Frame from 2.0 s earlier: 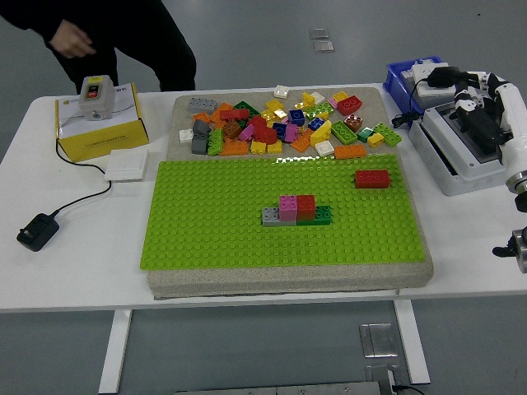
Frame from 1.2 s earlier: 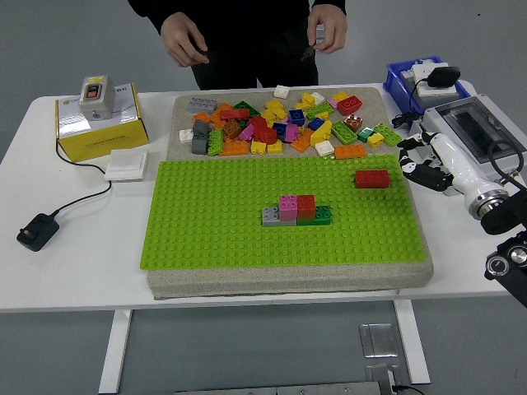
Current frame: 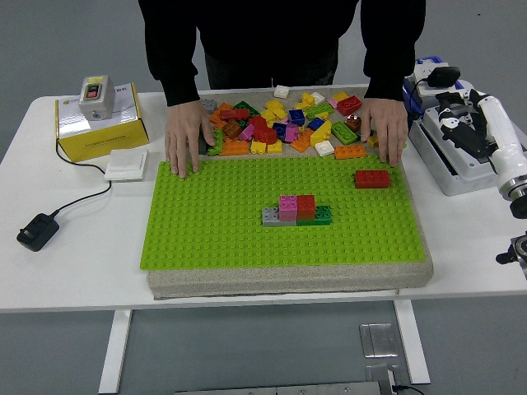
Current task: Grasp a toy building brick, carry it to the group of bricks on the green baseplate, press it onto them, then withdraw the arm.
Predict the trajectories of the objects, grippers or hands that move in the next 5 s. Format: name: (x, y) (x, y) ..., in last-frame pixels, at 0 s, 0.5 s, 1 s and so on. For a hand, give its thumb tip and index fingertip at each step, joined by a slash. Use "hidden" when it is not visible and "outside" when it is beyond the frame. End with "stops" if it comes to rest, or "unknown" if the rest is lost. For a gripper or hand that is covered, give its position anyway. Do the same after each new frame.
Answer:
white and black robot hand: (443, 105)/(437, 96) (400, 155)/(394, 148) (386, 169)/(381, 164) (384, 164)/(383, 158) (375, 169)/(374, 148) (372, 184)/(369, 152) (367, 190)/(363, 158) (367, 189)/(366, 164) (369, 189)/(369, 170) stops

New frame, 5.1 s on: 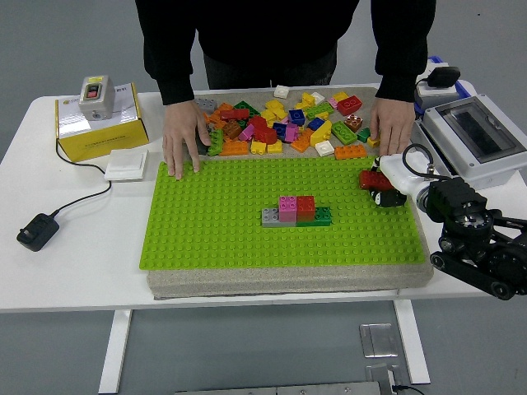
long red toy brick: (376, 181) (376, 176) (370, 165) (360, 144) (360, 119) (374, 98) (383, 94) (362, 98) (357, 100) (369, 102) (375, 103)
white and black robot hand: (371, 189)/(372, 171) (369, 183)/(372, 166) (364, 172)/(367, 154) (355, 150)/(361, 131) (359, 119)/(369, 108) (377, 95)/(387, 91) (387, 91)/(397, 90) (364, 94)/(375, 89) (361, 96)/(371, 91) (373, 97)/(382, 97) (380, 99)/(389, 99)
human hand on the left: (209, 146)/(197, 171) (209, 145)/(197, 171) (206, 150)/(192, 175) (202, 163)/(187, 183) (204, 170)/(191, 193) (204, 170)/(191, 202) stops
human hand on the right: (373, 139)/(383, 159) (373, 139)/(383, 159) (375, 143)/(386, 162) (381, 161)/(394, 180) (382, 173)/(393, 200) (373, 163)/(382, 201) stops

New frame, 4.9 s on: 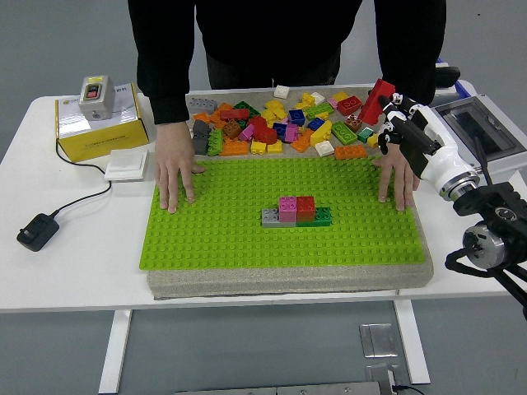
long red toy brick: (376, 102) (371, 109) (354, 145) (353, 178) (354, 194) (351, 207) (344, 197) (311, 195) (297, 194) (296, 200) (297, 201)
white and black robot hand: (381, 97)/(390, 98) (374, 105)/(384, 102) (352, 145)/(361, 130) (348, 184)/(352, 165) (349, 201)/(349, 180) (347, 215)/(346, 194) (340, 205)/(340, 183) (307, 203)/(305, 182) (295, 202)/(291, 181) (292, 208)/(287, 187) (293, 208)/(288, 188)

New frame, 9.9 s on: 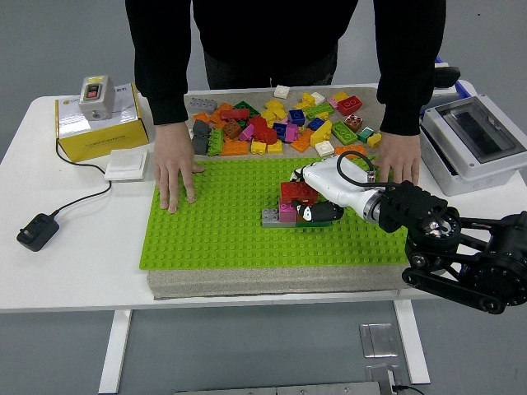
long red toy brick: (299, 193) (300, 193) (300, 193) (321, 187) (345, 189) (353, 202) (351, 208) (352, 212) stops
white and black robot hand: (294, 201)/(291, 180) (294, 200)/(291, 179) (295, 200)/(292, 179) (315, 195)/(314, 175) (339, 197)/(339, 176) (347, 209)/(347, 189) (346, 216)/(346, 196) (346, 220)/(346, 200) stops

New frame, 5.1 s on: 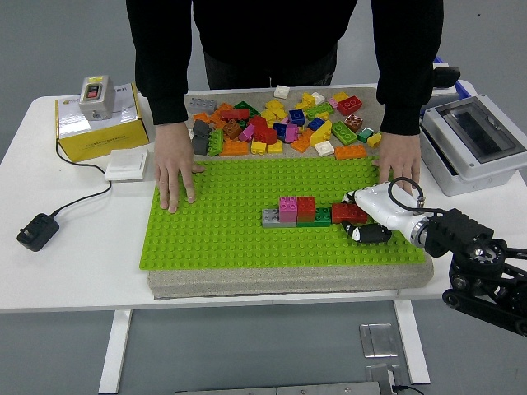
white and black robot hand: (343, 221)/(343, 202) (343, 222)/(343, 202) (343, 222)/(343, 202) (343, 222)/(343, 202) (343, 221)/(343, 201) (343, 221)/(340, 200) (344, 223)/(336, 200) (344, 218)/(337, 195) (349, 205)/(344, 183) (354, 212)/(348, 200) (357, 206)/(346, 207)

